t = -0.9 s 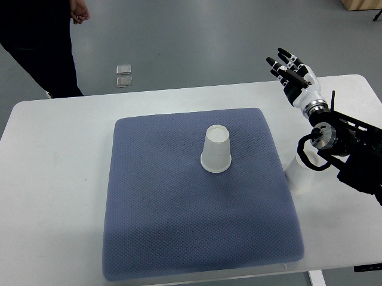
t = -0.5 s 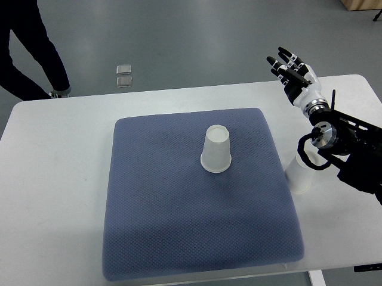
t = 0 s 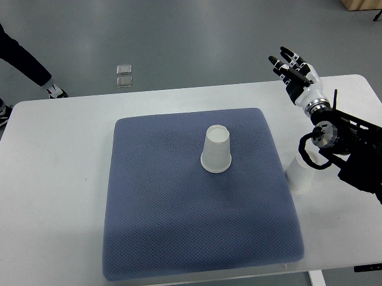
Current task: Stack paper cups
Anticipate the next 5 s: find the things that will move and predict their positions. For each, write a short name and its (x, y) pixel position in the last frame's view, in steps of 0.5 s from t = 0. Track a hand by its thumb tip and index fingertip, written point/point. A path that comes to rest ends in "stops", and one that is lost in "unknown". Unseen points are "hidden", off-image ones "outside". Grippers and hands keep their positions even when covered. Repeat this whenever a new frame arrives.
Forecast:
white paper cup: (301, 172) (301, 172) (301, 172) (301, 172) (301, 172) (301, 172) (301, 172) (301, 172) (301, 172) (301, 172) (299, 163)
black and white robot hand: (281, 69)/(269, 58) (282, 67)/(271, 56) (309, 53)/(297, 41) (309, 62)/(301, 38) (317, 117)/(299, 94) (321, 154)/(294, 140) (315, 168)/(288, 156) (311, 178)/(285, 166) (310, 178)/(285, 167) (309, 178)/(286, 167) (302, 167)/(284, 157)

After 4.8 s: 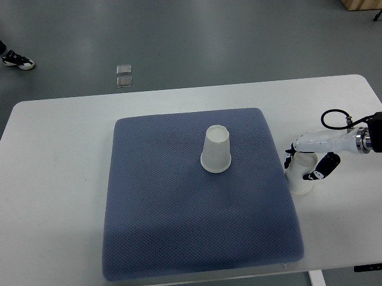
white paper cup: (301, 173) (297, 147) (293, 120) (276, 106) (238, 111) (218, 115) (223, 118) (220, 125) (217, 137) (216, 147) (216, 147)
black and white robot hand: (303, 178)/(286, 167) (299, 151)/(282, 141) (295, 124)/(278, 115) (278, 110)/(261, 102) (241, 115)/(223, 107) (221, 119)/(203, 111) (226, 122)/(208, 114) (226, 129)/(205, 118) (223, 113)/(200, 96) (223, 87)/(203, 63) (238, 48)/(234, 24)

